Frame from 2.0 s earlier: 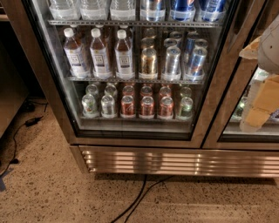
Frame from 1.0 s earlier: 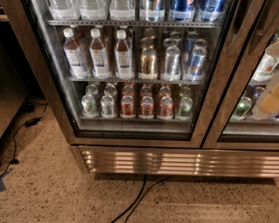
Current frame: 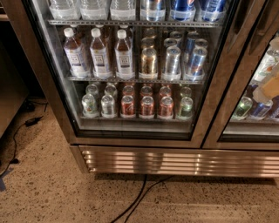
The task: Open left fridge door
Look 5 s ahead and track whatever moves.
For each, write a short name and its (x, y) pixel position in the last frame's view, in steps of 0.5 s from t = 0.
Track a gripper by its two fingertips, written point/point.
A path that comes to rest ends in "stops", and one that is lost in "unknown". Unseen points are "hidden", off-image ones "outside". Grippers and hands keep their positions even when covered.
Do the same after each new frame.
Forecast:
robot gripper with yellow fingers: (257, 97)/(272, 43) (253, 84)/(270, 25) (250, 75)/(268, 12) (248, 70)/(269, 9) (247, 68)/(269, 8) (240, 66)/(260, 22) (238, 58)/(249, 35) (237, 58)/(248, 35) (237, 55)/(251, 29) (239, 50)/(256, 21) (241, 44)/(255, 22)

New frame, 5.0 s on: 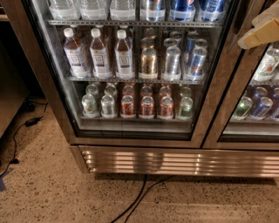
robot gripper with yellow fingers: (241, 44)/(255, 22) (246, 40)/(256, 24) (251, 37)/(259, 27) (236, 41)/(248, 30) (234, 42)/(247, 30) (233, 42)/(246, 29) (229, 46)/(243, 30) (229, 48)/(243, 31) (231, 43)/(245, 28) (231, 47)/(247, 30) (231, 58)/(248, 37)

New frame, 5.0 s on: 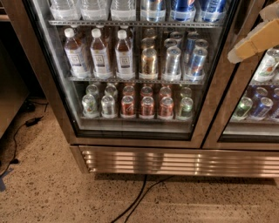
robot gripper with yellow fingers: (231, 58)/(248, 37) (231, 58)/(248, 36) (231, 57)/(248, 36) (230, 56)/(246, 35) (227, 51)/(243, 32) (225, 52)/(242, 32) (225, 48)/(241, 30) (234, 38)/(243, 27) (240, 31)/(246, 24) (233, 41)/(245, 28) (230, 46)/(245, 30)

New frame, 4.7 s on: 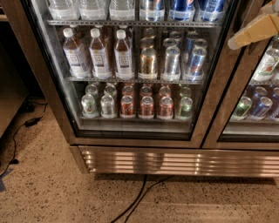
robot gripper with yellow fingers: (231, 44)/(245, 29) (230, 47)/(245, 30) (228, 50)/(244, 32) (228, 48)/(244, 31) (235, 39)/(246, 27) (237, 36)/(246, 26) (239, 35)/(247, 25) (241, 34)/(247, 25) stops

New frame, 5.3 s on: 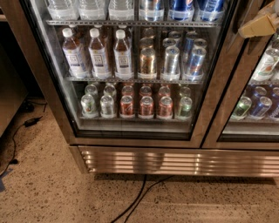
robot gripper with yellow fingers: (241, 33)/(247, 24) (242, 32)/(248, 24) (242, 32)/(247, 24) (244, 32)/(249, 24) (249, 30)/(256, 21) (255, 29)/(262, 21) (255, 29)/(262, 21) (254, 29)/(261, 21) (252, 28)/(260, 21) (242, 37)/(254, 24) (237, 40)/(254, 21)

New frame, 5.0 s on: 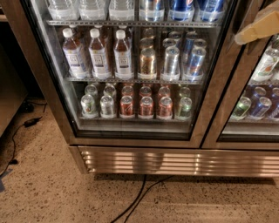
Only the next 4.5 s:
robot gripper with yellow fingers: (237, 40)/(254, 21) (238, 36)/(249, 23) (238, 33)/(244, 24) (238, 33)/(244, 24) (238, 33)/(244, 24) (238, 33)/(244, 24) (239, 33)/(245, 24) (239, 33)/(245, 24) (240, 34)/(246, 25) (242, 34)/(247, 25)

